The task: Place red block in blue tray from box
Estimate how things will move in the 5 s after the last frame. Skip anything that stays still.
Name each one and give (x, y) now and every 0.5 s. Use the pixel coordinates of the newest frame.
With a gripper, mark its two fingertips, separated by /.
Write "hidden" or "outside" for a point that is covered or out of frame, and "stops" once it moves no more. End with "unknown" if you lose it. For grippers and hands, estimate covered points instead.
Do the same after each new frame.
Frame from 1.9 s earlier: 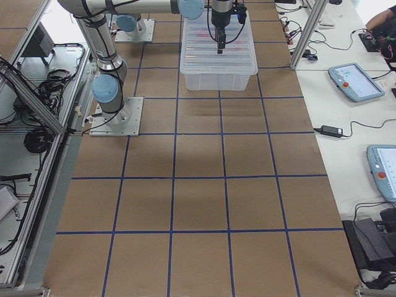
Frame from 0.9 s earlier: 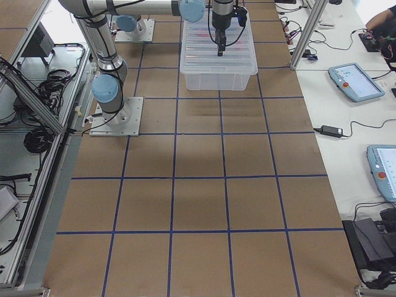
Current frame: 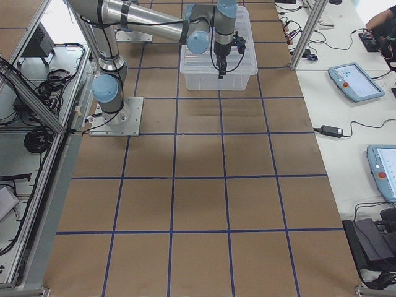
clear plastic box lid: (218, 38) (218, 38) (218, 39) (218, 39) (219, 44) (219, 49) (218, 54) (218, 59) stops
robot's left gripper: outside outside outside outside outside outside outside/(213, 1) (215, 3)/(215, 10) (213, 15)/(213, 22) (215, 21)/(214, 28) (215, 25)/(214, 32)
robot's right gripper: (218, 66)/(221, 78) (220, 69)/(222, 81) (220, 71)/(222, 83) (220, 75)/(223, 86) (221, 81)/(223, 91) (222, 88)/(223, 100) (222, 95)/(222, 106) (220, 100)/(220, 112) (220, 99)/(220, 111) (225, 79)/(225, 92) (220, 48)/(220, 60)

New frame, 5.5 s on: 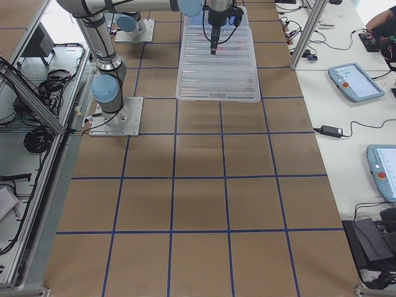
robot's left gripper: (213, 30)/(213, 37) (214, 33)/(214, 41) (214, 37)/(214, 40) (216, 28)/(217, 31) (217, 12)/(218, 15) outside/(215, 1) outside/(212, 1) (210, 11)/(210, 13) (210, 14)/(210, 17) (211, 2)/(212, 8) outside
robot's right gripper: (215, 42)/(213, 54) (216, 41)/(214, 53) (216, 41)/(215, 53) (217, 41)/(216, 53) (217, 41)/(216, 53) (218, 41)/(216, 53) (219, 42)/(217, 54) (221, 52)/(220, 65) (221, 73)/(222, 88) (215, 93)/(217, 108) (211, 108)/(212, 124)

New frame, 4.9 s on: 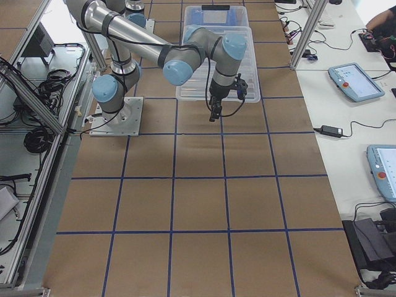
clear plastic box lid: (218, 62) (218, 62) (218, 59) (219, 53) (219, 45) (219, 40) (219, 38) stops
robot's right gripper: (211, 107)/(212, 123) (212, 112)/(213, 127) (216, 106)/(216, 120) (219, 94)/(220, 107) (219, 83)/(220, 95) (219, 77)/(220, 89) (218, 74)/(220, 85) (224, 68)/(226, 80) (224, 47)/(226, 59) (220, 39)/(223, 51) (221, 39)/(223, 51)

